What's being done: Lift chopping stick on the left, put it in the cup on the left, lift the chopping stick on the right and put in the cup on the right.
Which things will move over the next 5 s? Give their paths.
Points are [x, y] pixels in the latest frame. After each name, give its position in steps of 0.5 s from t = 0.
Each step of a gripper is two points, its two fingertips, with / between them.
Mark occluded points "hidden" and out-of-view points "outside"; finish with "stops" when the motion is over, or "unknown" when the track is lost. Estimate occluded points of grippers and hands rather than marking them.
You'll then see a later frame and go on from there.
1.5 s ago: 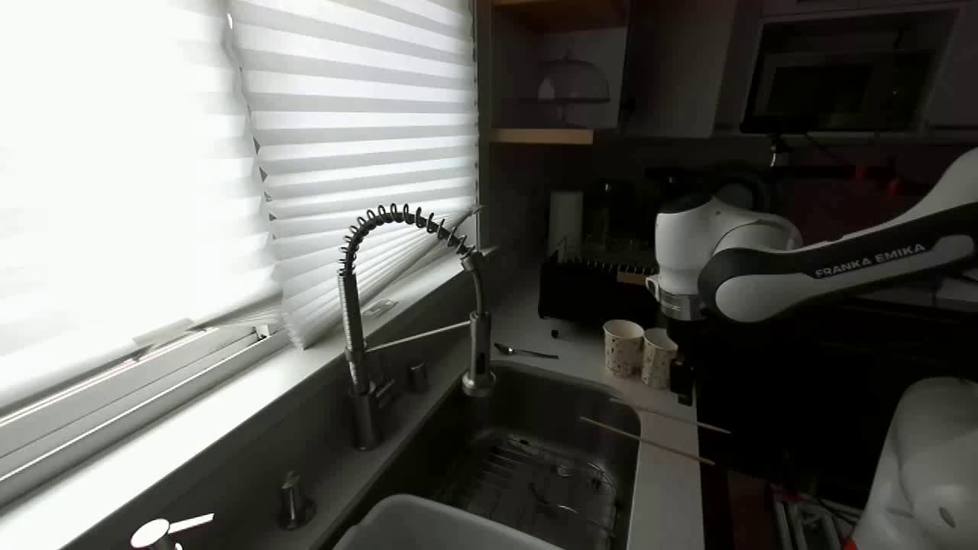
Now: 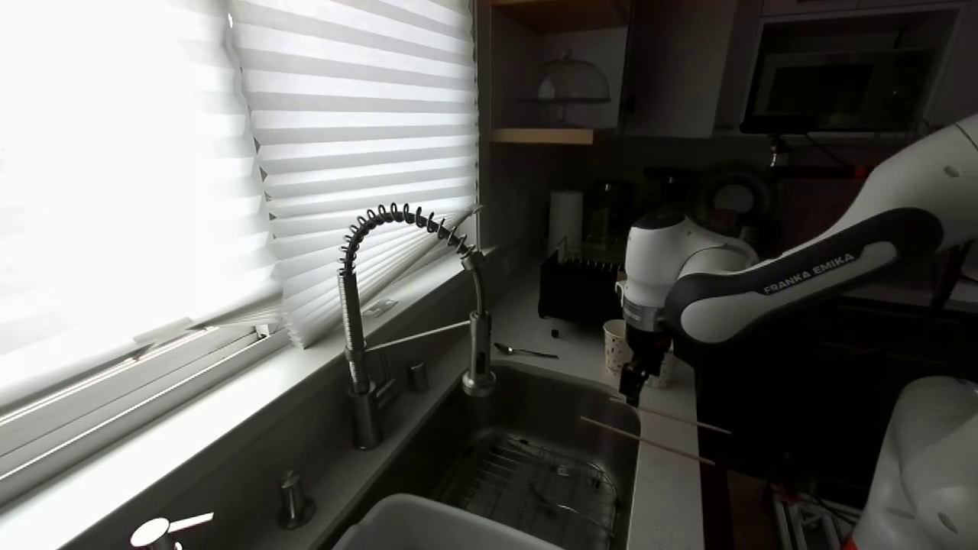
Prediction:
wooden chopstick: [646, 440] [646, 440] [646, 440] [647, 437] [652, 399] [658, 360] [666, 324] [672, 310] [678, 275] [677, 288] [656, 293]
gripper: [652, 375]/[633, 404] [630, 399]/[611, 427] [622, 411]/[602, 438] [613, 429]/[604, 441] [608, 428]/[606, 429] [610, 376]/[609, 377] [637, 291]/[635, 292] [641, 279]/[639, 280] [655, 236]/[653, 237] [667, 246]/[665, 247] [653, 250]/[650, 250]

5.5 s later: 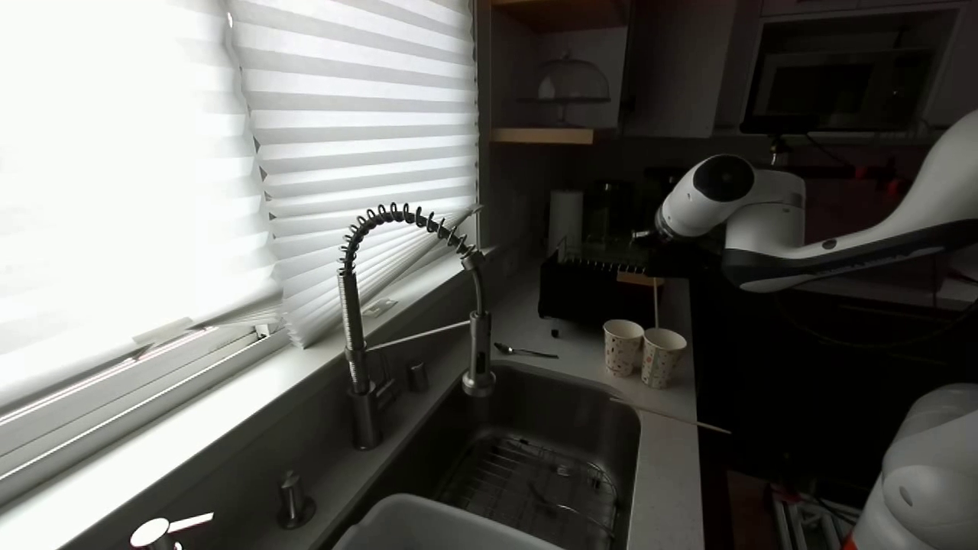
wooden chopstick: [656, 292] [663, 300] [661, 313] [663, 326] [666, 333] [662, 335] stops
gripper: [652, 249]/[649, 249] [660, 254]/[657, 254] [658, 269]/[656, 269] [661, 277]/[658, 277] [663, 284]/[661, 284] [662, 289]/[655, 289] [674, 286]/[645, 287] [676, 271]/[637, 270] [656, 264]/[616, 257] [636, 286]/[597, 279] [642, 317]/[605, 320]

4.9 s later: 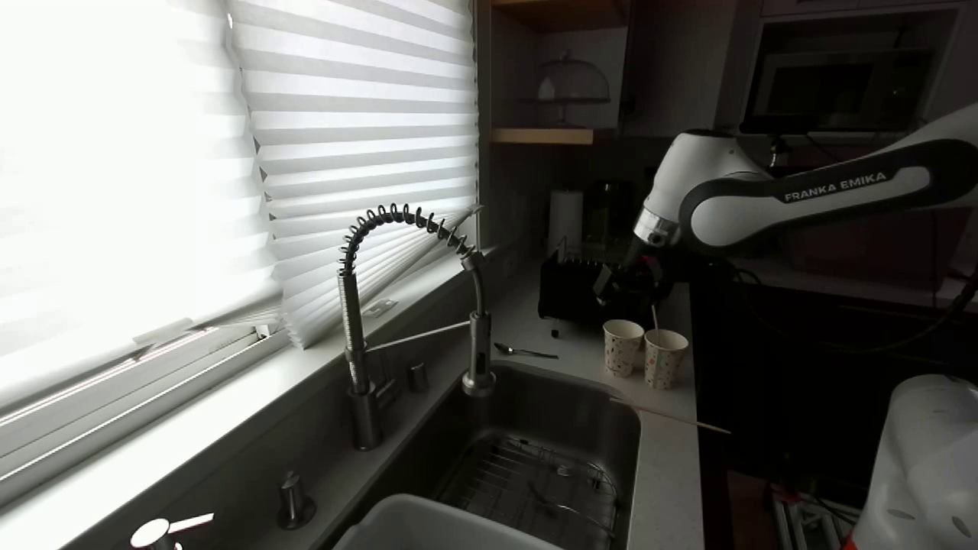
gripper: [639, 313]/[601, 314] [655, 328]/[622, 337] [650, 346]/[620, 357] [651, 381]/[630, 400] [646, 385]/[626, 408] [639, 390]/[620, 413] [634, 396]/[619, 415] [636, 393]/[620, 414] [632, 397]/[621, 412] [632, 396]/[617, 414] [626, 401]/[622, 405]

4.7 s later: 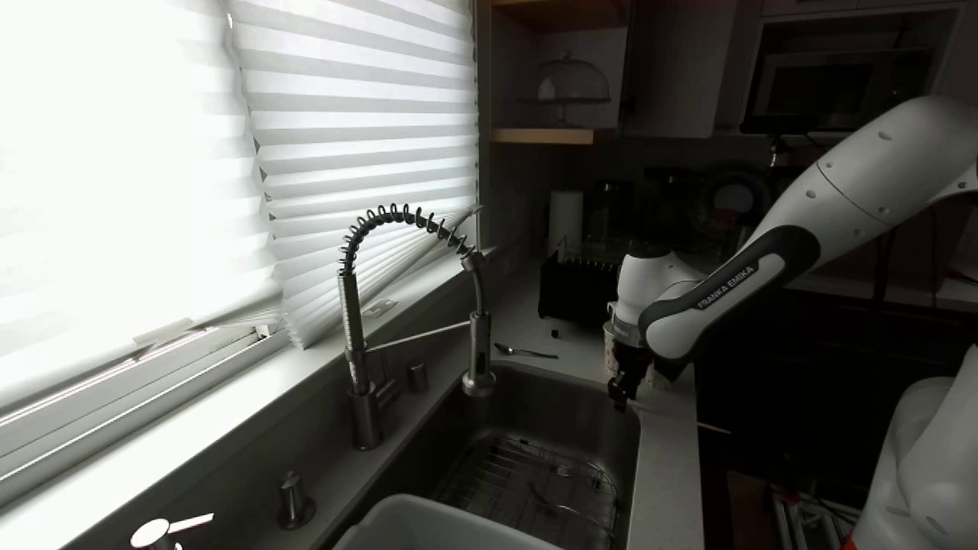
wooden chopstick: [669, 416] [666, 409] [662, 403] [660, 355] [659, 307] [649, 264] [642, 257] [644, 255] [631, 255] [624, 259] [623, 268]
gripper: [629, 398]/[619, 411] [625, 402]/[623, 404] [620, 382]/[619, 384] [620, 326]/[618, 328] [625, 275]/[623, 277] [626, 222]/[623, 222] [624, 219]/[621, 220] [630, 216]/[627, 216] [625, 220]/[622, 220] stops

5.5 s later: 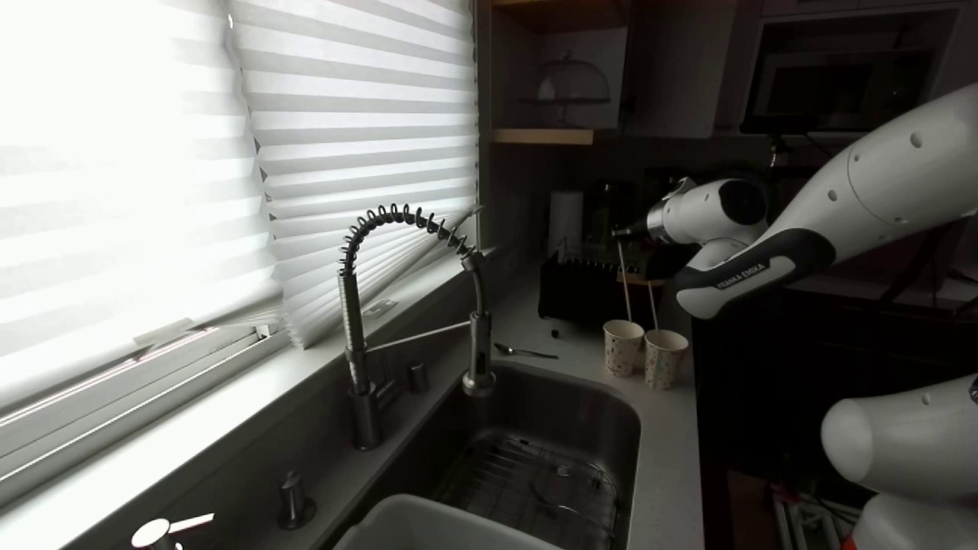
wooden chopstick: [623, 278] [619, 293] [610, 309] [610, 318] [612, 324] stops
gripper: [617, 240]/[614, 240] [608, 253]/[605, 253] [599, 268]/[597, 268] [597, 279]/[594, 279] [598, 290]/[595, 291] [605, 292]/[602, 293] [603, 295]/[600, 295] [610, 295]/[592, 300] [618, 288]/[586, 298] [617, 275]/[584, 284] [625, 267]/[592, 275]

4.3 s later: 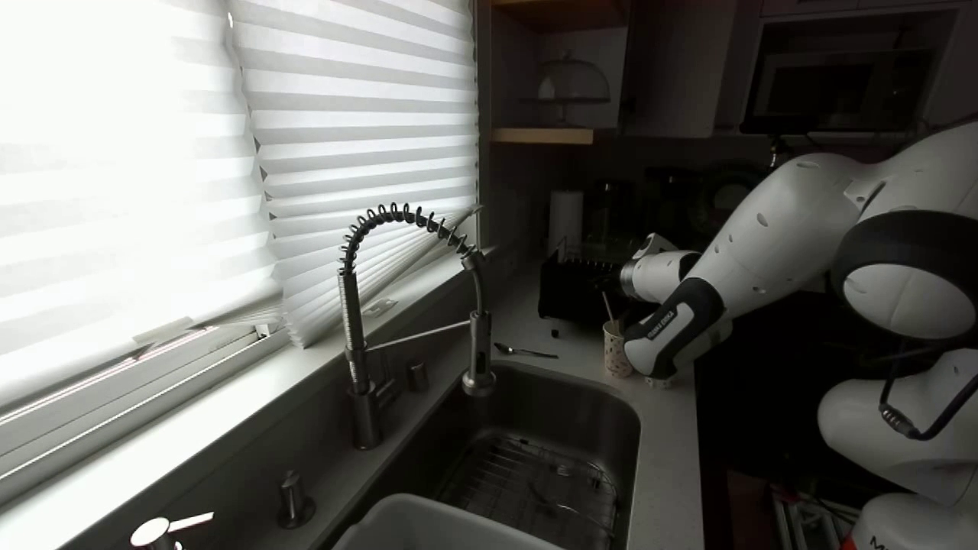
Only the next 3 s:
gripper: [617, 280]/[585, 289] [623, 268]/[589, 277] [634, 266]/[599, 273] [664, 260]/[628, 268] [684, 253]/[648, 258] [703, 244]/[666, 246] [705, 243]/[668, 244]

